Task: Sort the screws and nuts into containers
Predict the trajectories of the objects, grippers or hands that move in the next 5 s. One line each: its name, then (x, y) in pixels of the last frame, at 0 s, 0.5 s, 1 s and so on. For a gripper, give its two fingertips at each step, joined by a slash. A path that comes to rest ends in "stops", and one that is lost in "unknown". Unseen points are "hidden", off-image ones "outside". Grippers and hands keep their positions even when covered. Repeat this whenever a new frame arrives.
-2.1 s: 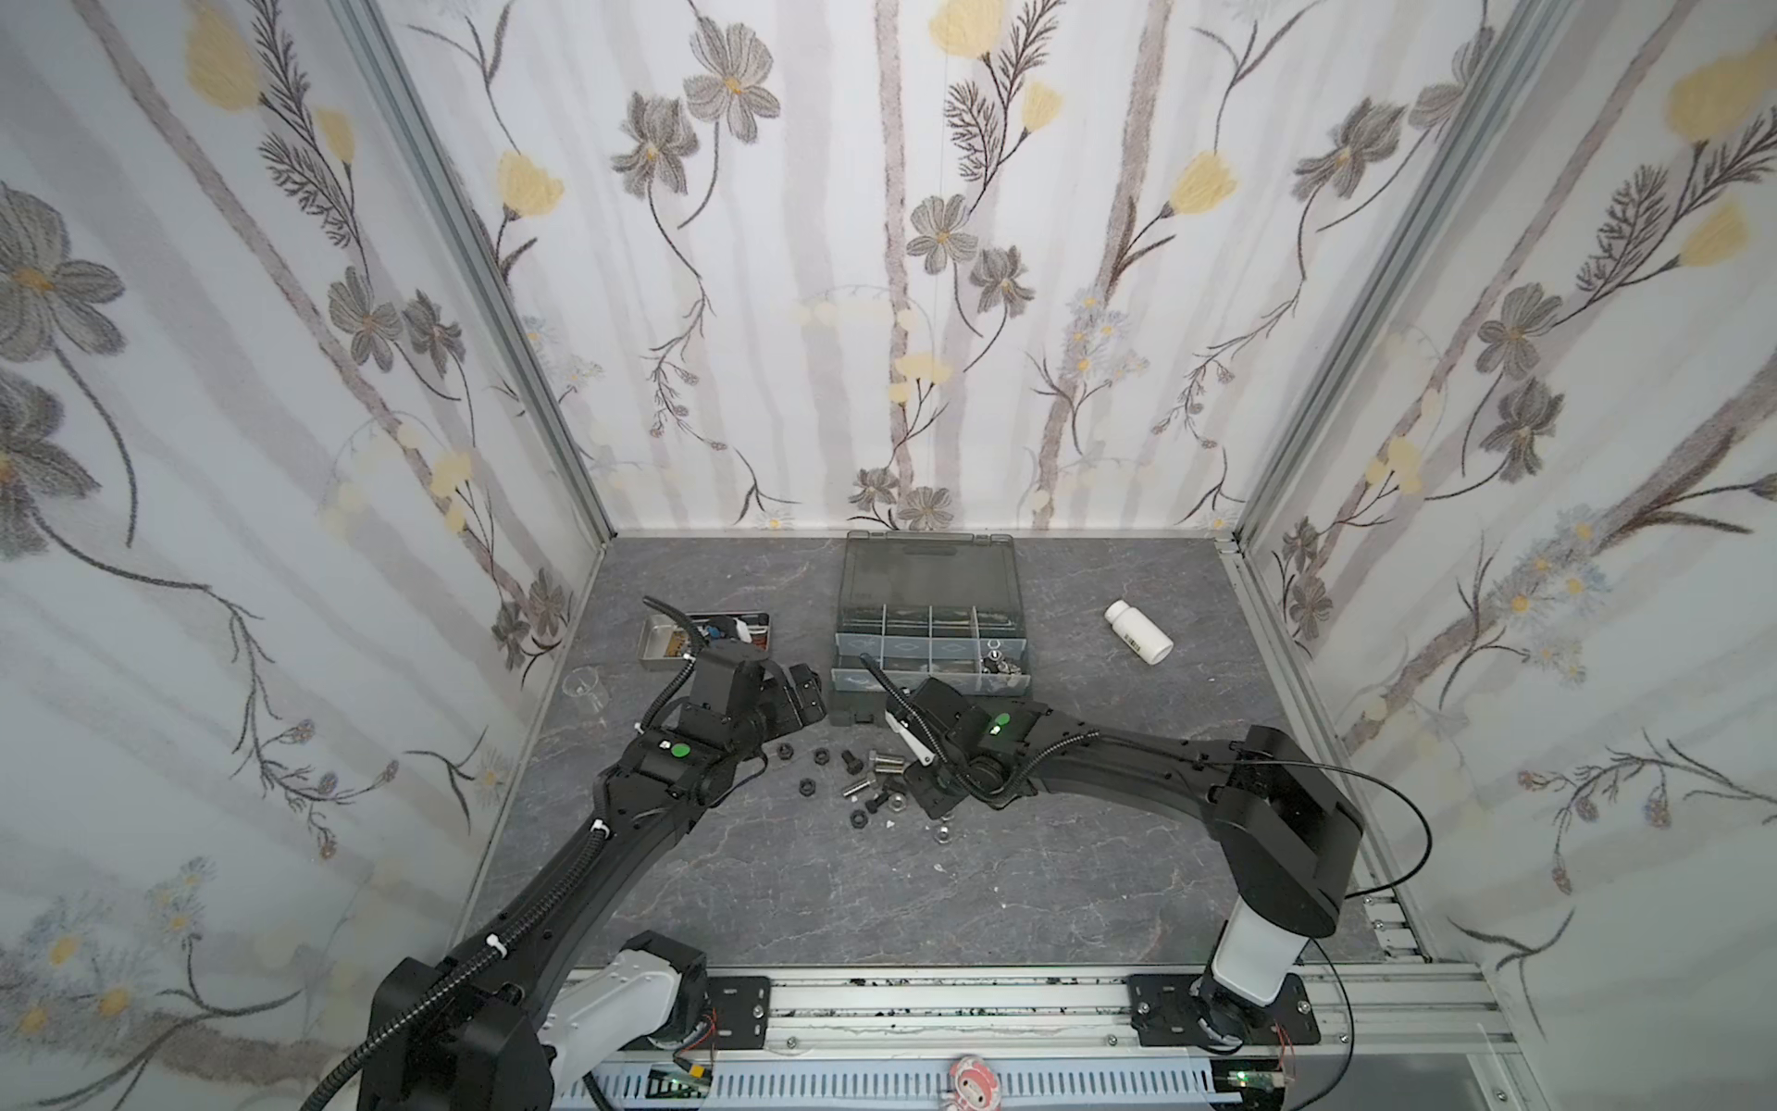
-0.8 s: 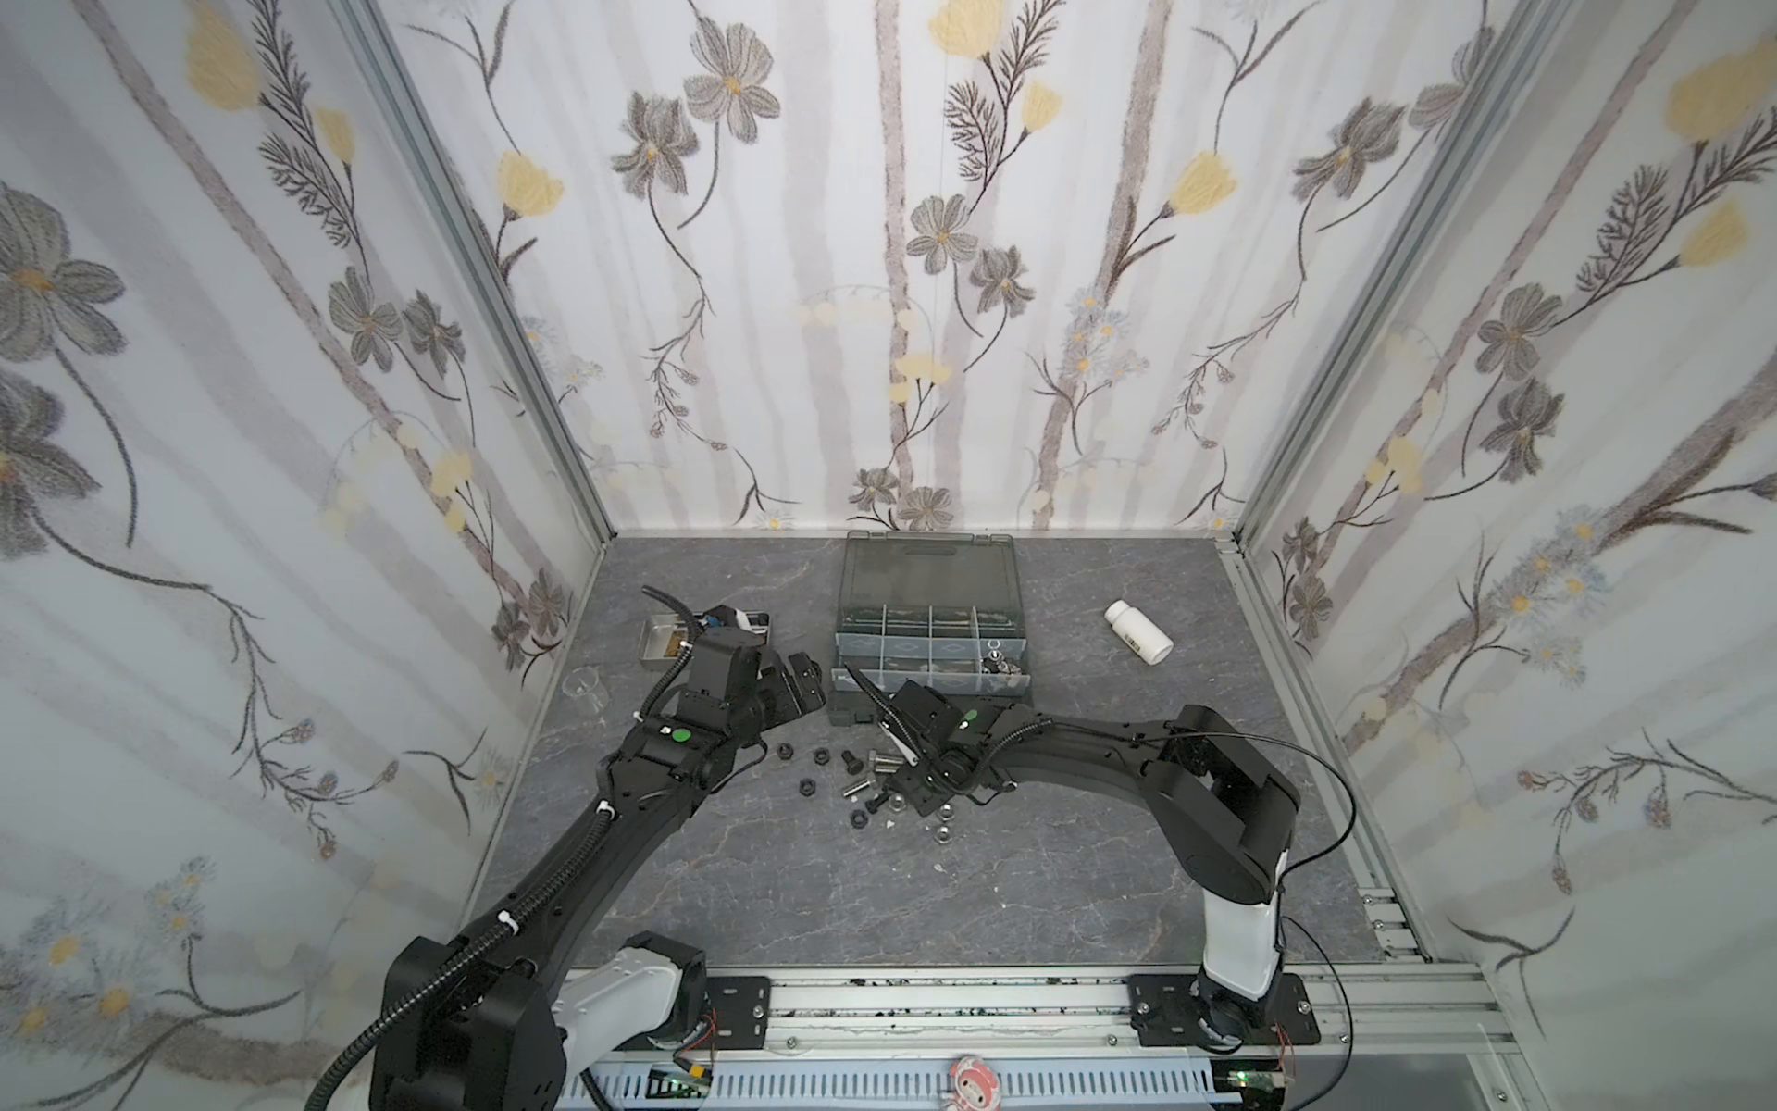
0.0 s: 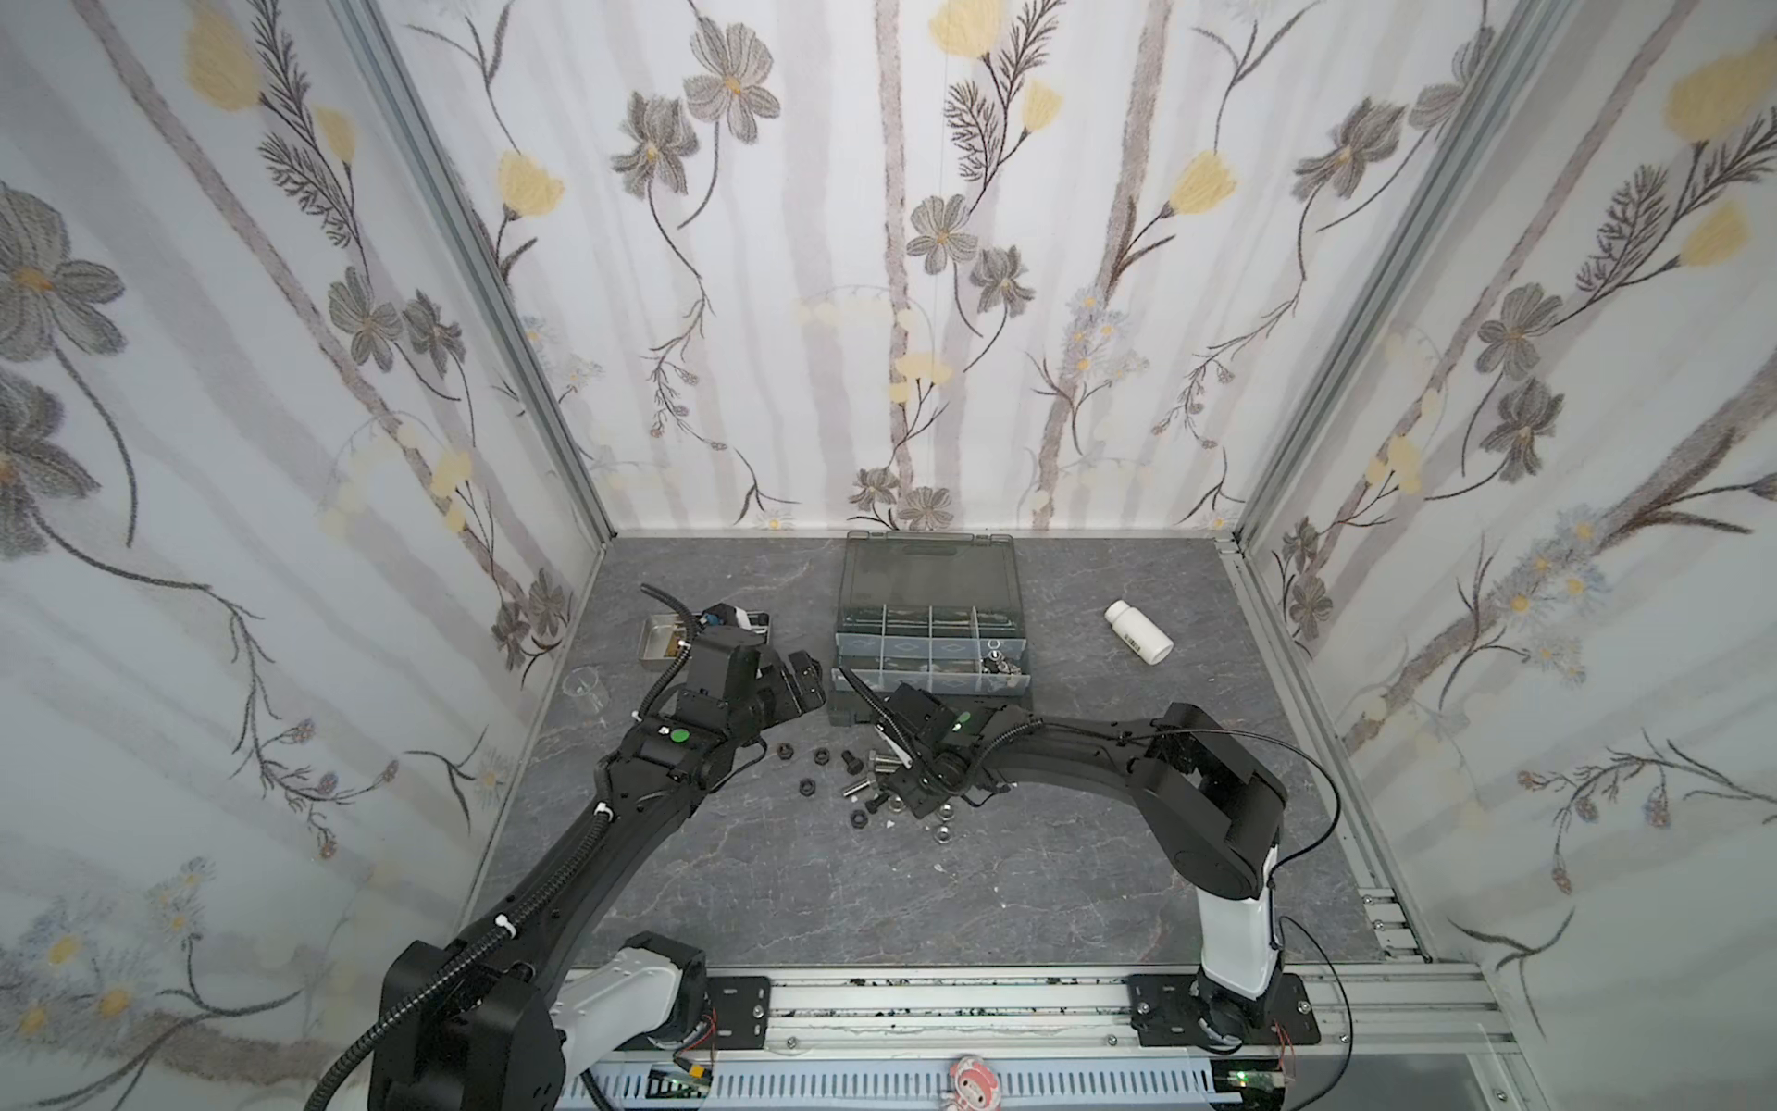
left gripper: (825, 700)/(811, 655) (825, 700)/(811, 655) (826, 698)/(813, 654) (830, 692)/(819, 650) (838, 686)/(829, 642) (841, 686)/(833, 644) (859, 699)/(855, 657) (880, 737)/(887, 696) (902, 783)/(917, 741) (930, 801)/(943, 768) (944, 805)/(953, 780)
right gripper: (919, 803)/(911, 789) (919, 801)/(911, 787) (925, 778)/(917, 763) (943, 728)/(935, 712) (954, 707)/(946, 690) (955, 705)/(947, 689) (957, 703)/(947, 684) (976, 699)/(965, 667) (1018, 705)/(1002, 665) (1050, 720)/(1037, 678) (1067, 728)/(1056, 682)

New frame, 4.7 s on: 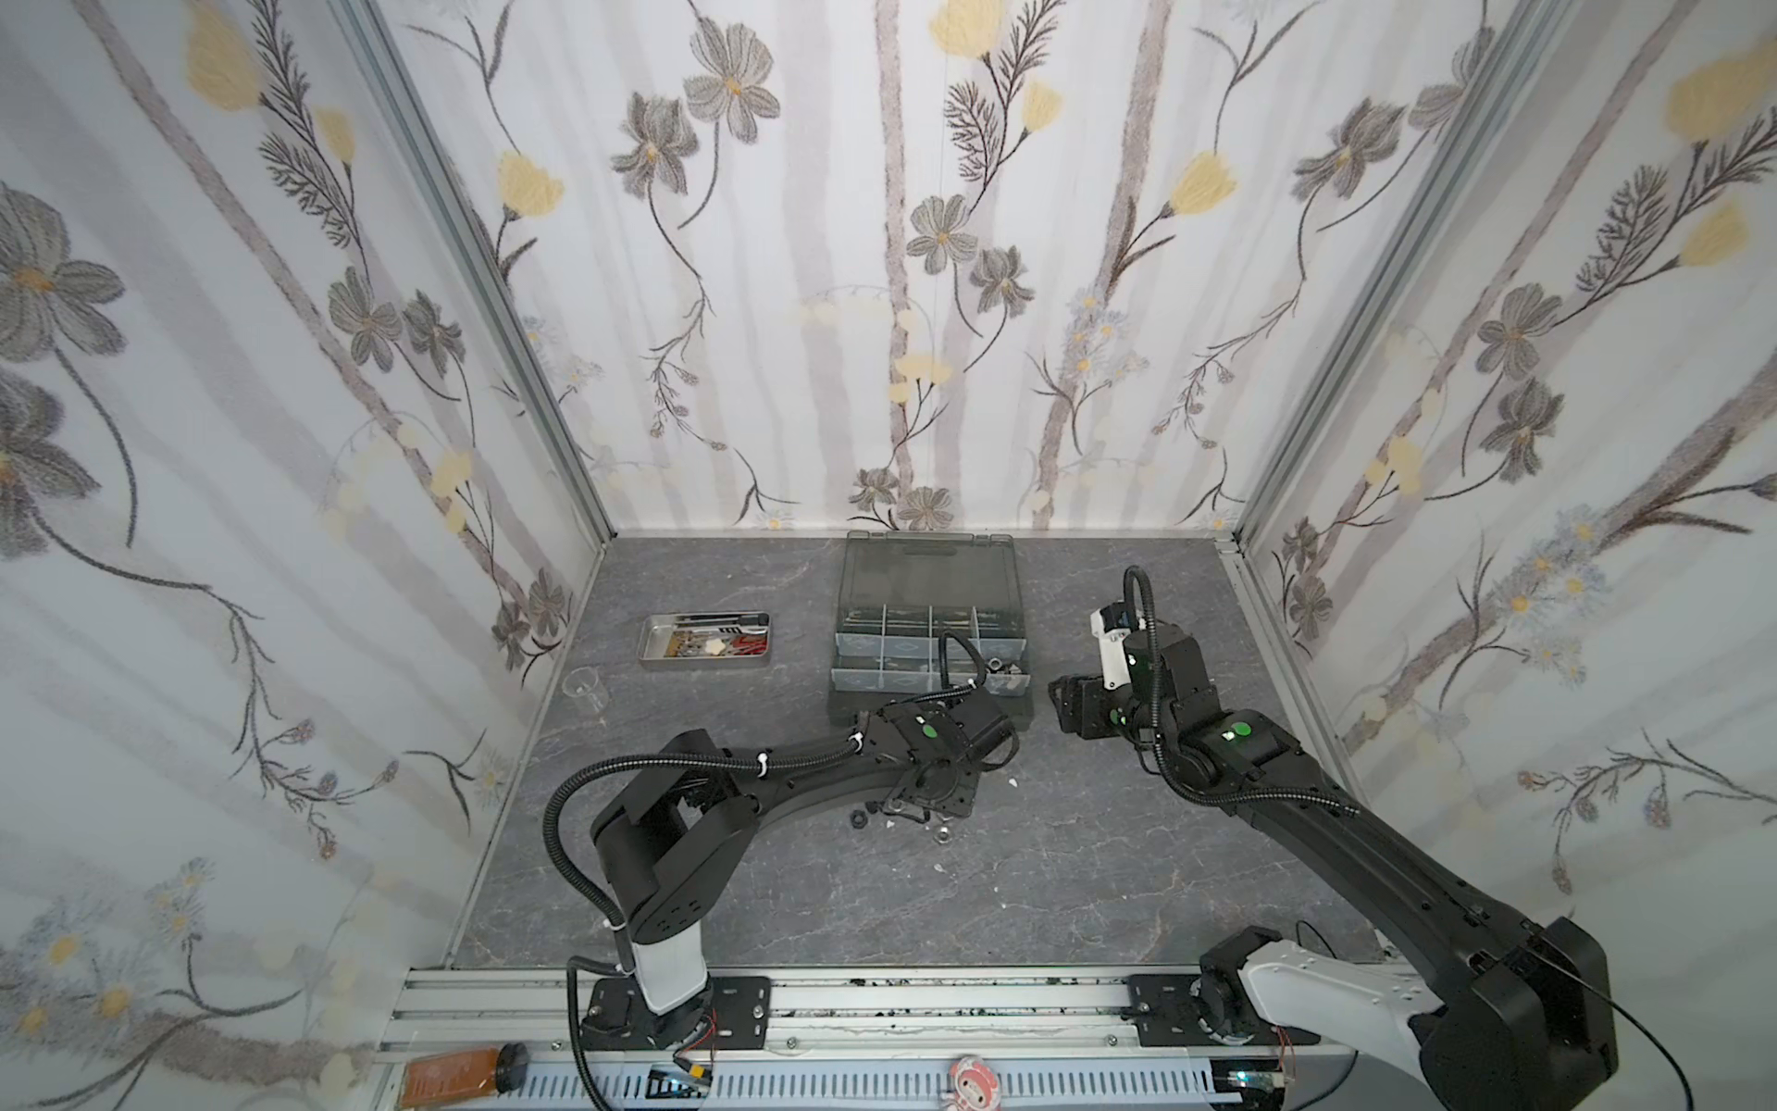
left gripper: (944, 805)/(955, 778) (944, 804)/(952, 780) (944, 800)/(950, 783) (942, 800)/(947, 783) (943, 795)/(949, 779) (955, 747)/(961, 733) (957, 716)/(962, 702) (960, 698)/(966, 684) (969, 694)/(977, 678) (944, 690)/(954, 663) (876, 704)/(879, 663)
right gripper: (1063, 728)/(1052, 686) (1069, 728)/(1058, 679) (1069, 725)/(1058, 678) (1069, 725)/(1058, 678) (1069, 725)/(1058, 678) (1069, 725)/(1058, 675) (1065, 734)/(1053, 685) (1064, 739)/(1052, 690) (1068, 732)/(1055, 681) (1051, 728)/(1033, 677) (1001, 746)/(982, 700)

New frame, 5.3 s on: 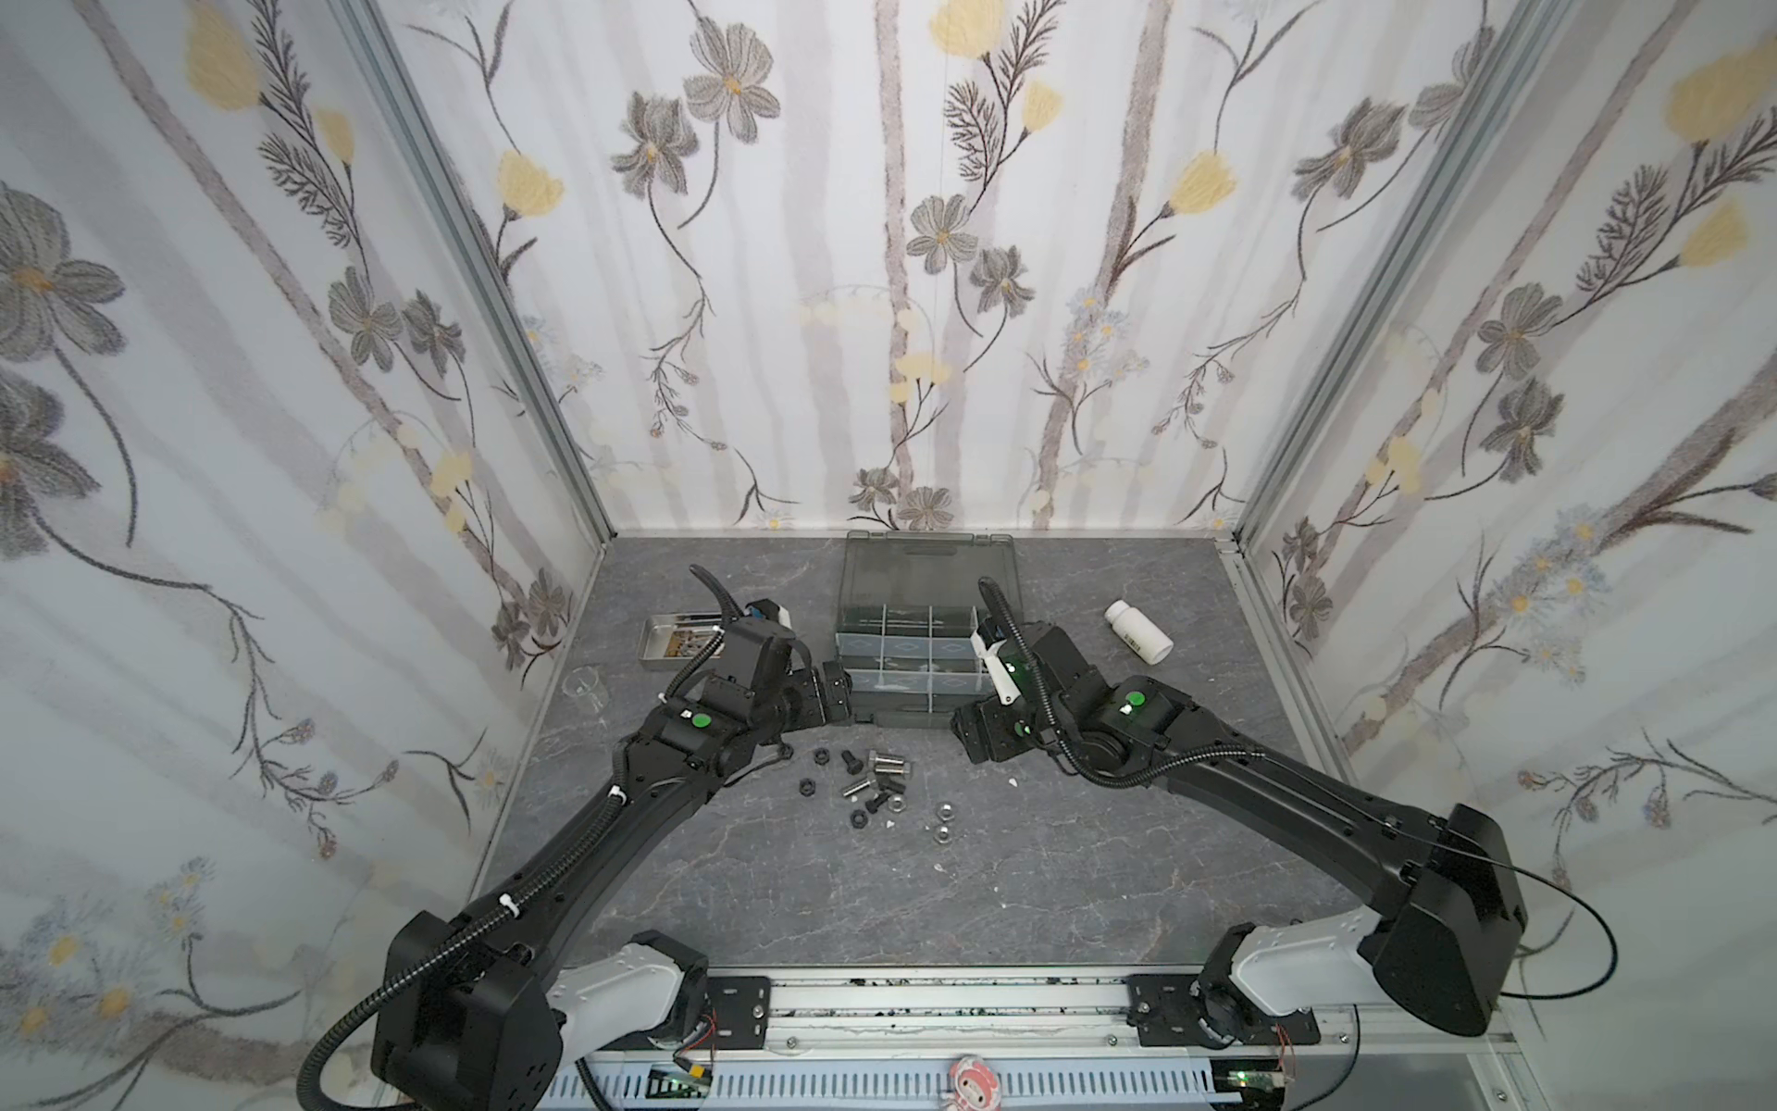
left gripper: (850, 714)/(844, 669) (840, 709)/(830, 665) (827, 704)/(814, 662) (822, 703)/(808, 661) (822, 703)/(808, 661) (822, 703)/(808, 661) (822, 703)/(810, 659) (822, 704)/(811, 659) (824, 712)/(816, 665) (833, 717)/(827, 669) (846, 726)/(844, 680)
right gripper: (975, 761)/(955, 717) (961, 791)/(941, 747) (947, 826)/(927, 784) (941, 833)/(925, 797) (943, 829)/(927, 801) (943, 823)/(930, 804) (939, 813)/(927, 794) (940, 792)/(929, 773) (958, 733)/(950, 714) (972, 705)/(963, 686) (980, 710)/(969, 681)

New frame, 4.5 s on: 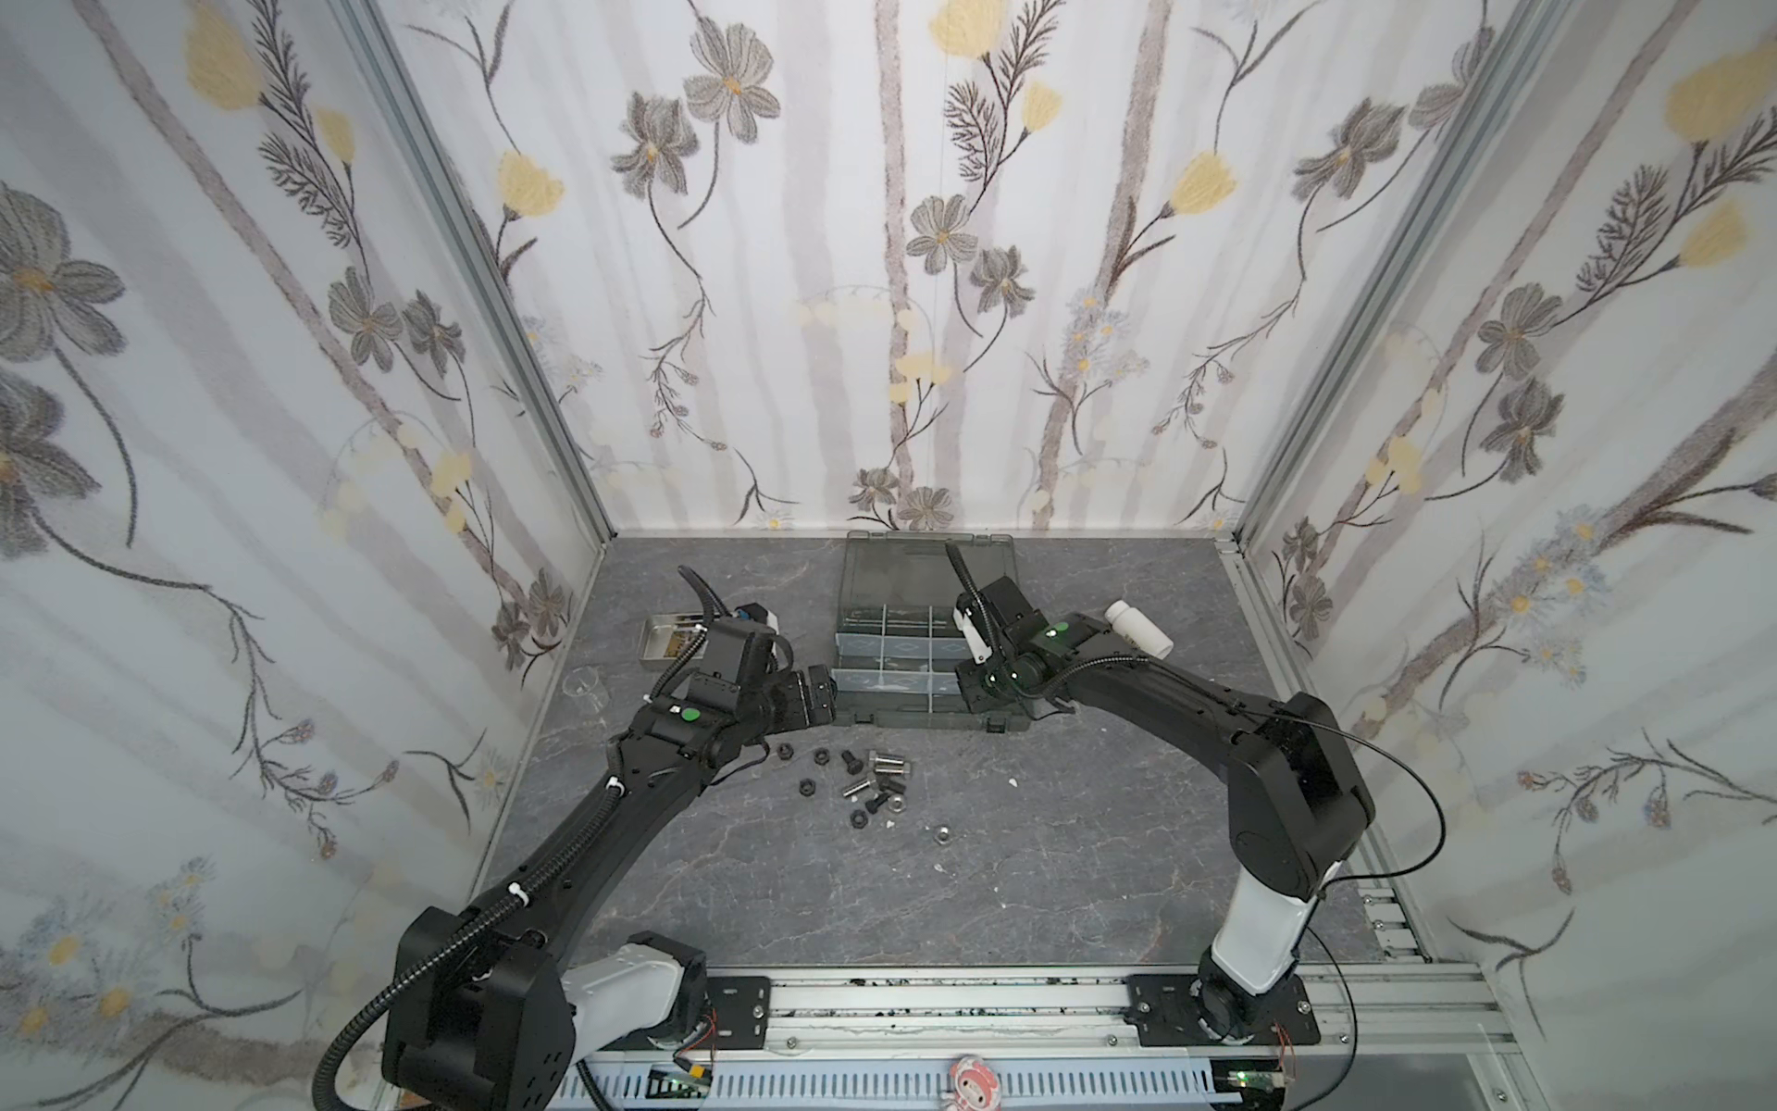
left gripper: (833, 717)/(827, 669) (846, 726)/(844, 680) (858, 735)/(860, 690) (877, 755)/(882, 713) (899, 783)/(908, 745) (921, 811)/(934, 776) (935, 833)/(948, 801) (943, 850)/(954, 822) (943, 847)/(953, 824) (940, 840)/(948, 822) (937, 825)/(945, 809)
right gripper: (972, 705)/(963, 686) (980, 710)/(969, 681) (988, 715)/(975, 677) (1007, 718)/(994, 675) (1034, 721)/(1022, 675) (1061, 724)/(1050, 675) (1074, 725)/(1063, 675) stops

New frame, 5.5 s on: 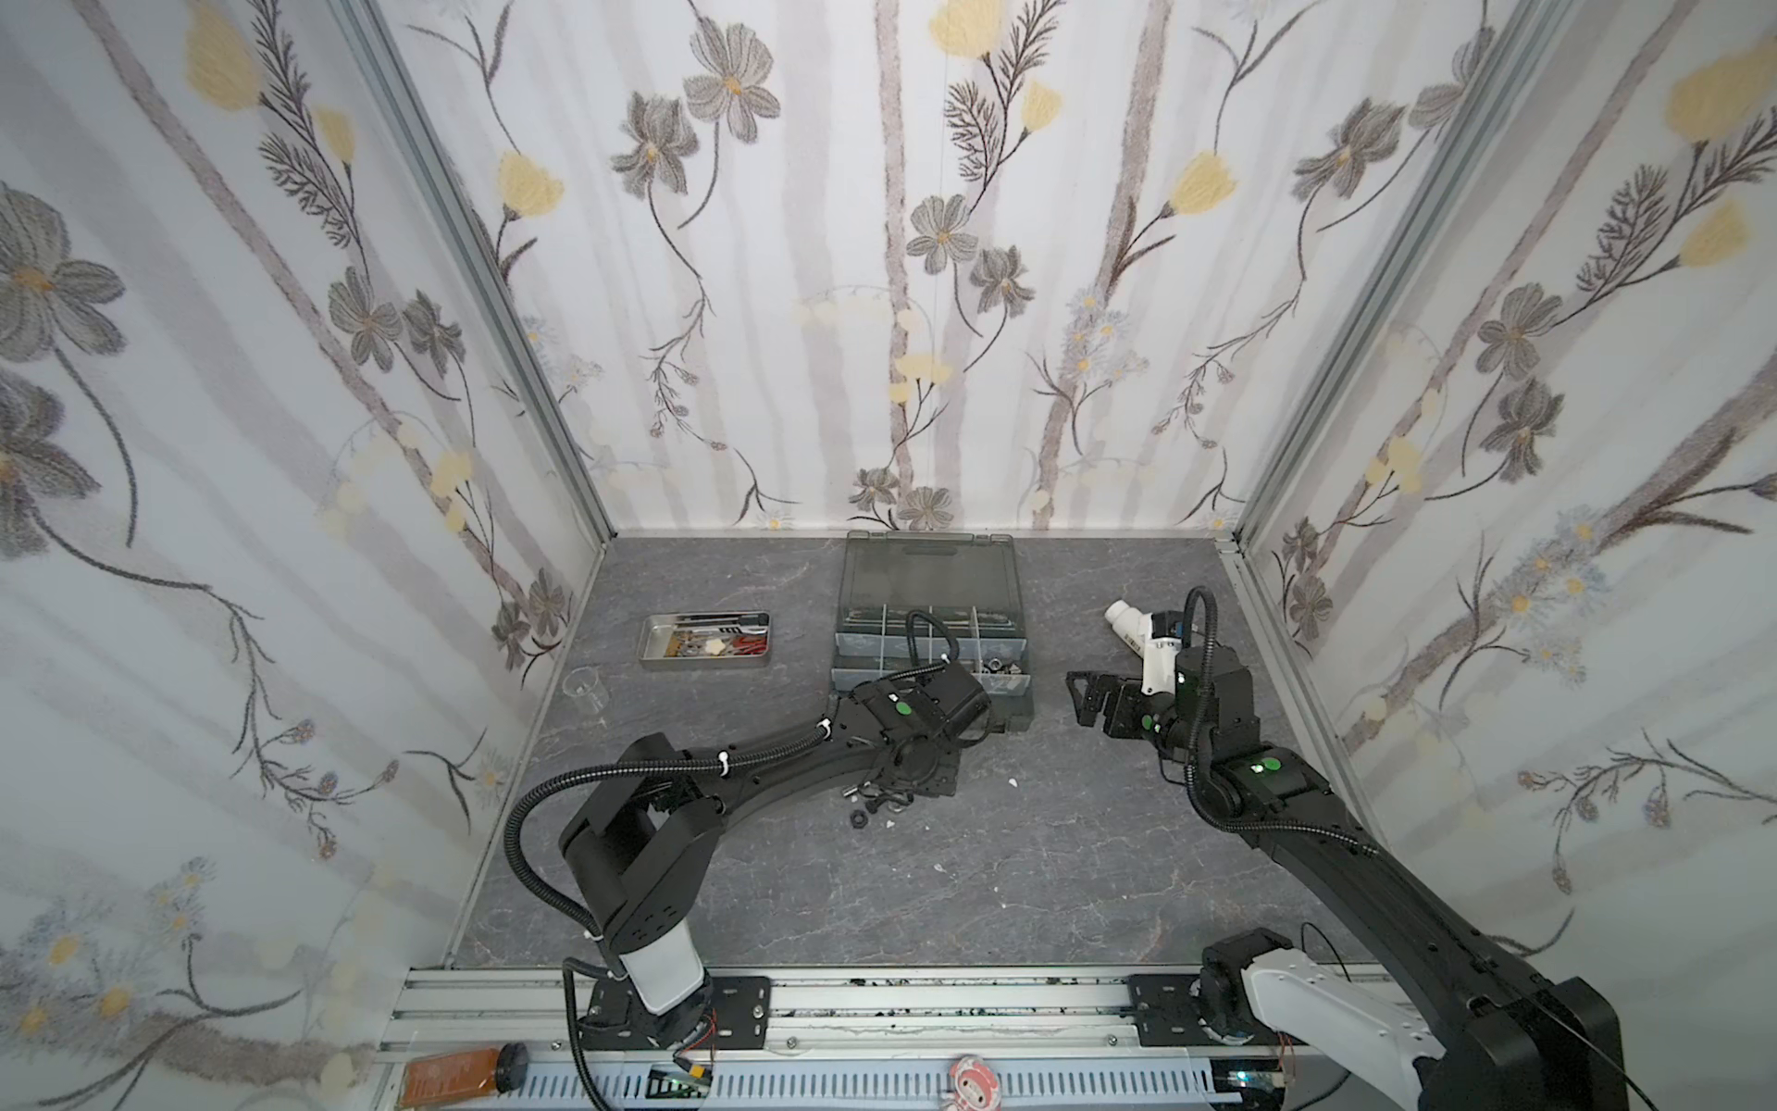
left gripper: (933, 792)/(941, 775) (941, 728)/(949, 711) (963, 693)/(971, 676) (956, 703)/(967, 687) (971, 685)/(986, 667) (939, 672)/(949, 641) (877, 676)/(874, 636) (817, 675)/(802, 632) (805, 684)/(788, 639) stops
right gripper: (1077, 722)/(1066, 672) (1077, 723)/(1066, 673) (1077, 725)/(1063, 675) (1077, 725)/(1063, 673) (1082, 720)/(1066, 668) (1049, 724)/(1031, 675) (999, 745)/(980, 700) (953, 774)/(933, 730) (922, 803)/(900, 765) (905, 815)/(888, 784) (900, 817)/(886, 792)

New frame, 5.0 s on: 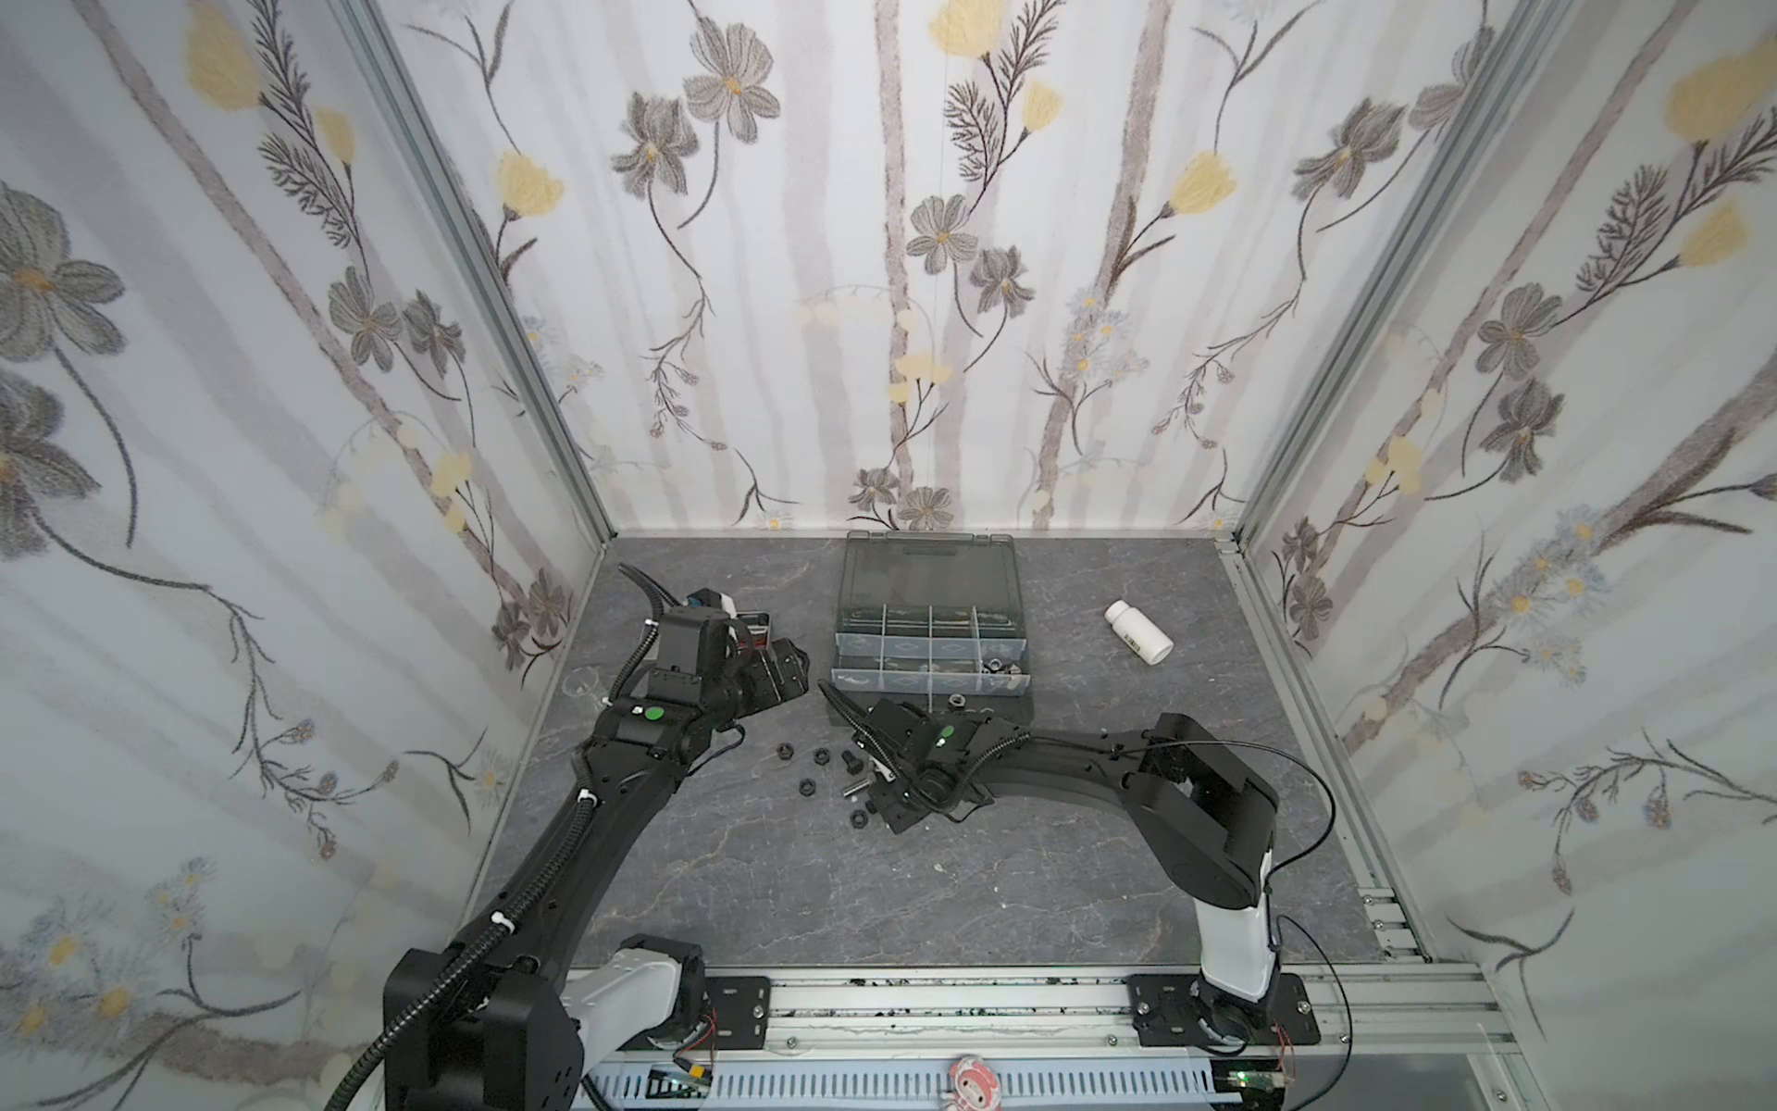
left gripper: (808, 689)/(794, 644) (811, 689)/(794, 644) (811, 689)/(794, 644) (812, 687)/(796, 643) (814, 687)/(798, 642) (818, 690)/(802, 646) (821, 694)/(807, 649) (811, 710)/(799, 666) (797, 730)/(788, 686) (794, 755)/(786, 722) (791, 758)/(786, 733)
right gripper: (900, 817)/(886, 792) (900, 811)/(888, 794) (900, 811)/(888, 794) (927, 782)/(916, 765) (952, 754)/(941, 737) (966, 732)/(956, 715) (980, 710)/(972, 693) (992, 712)/(977, 681) (1002, 719)/(980, 672) (1027, 747)/(1002, 697) (1030, 750)/(1005, 697)

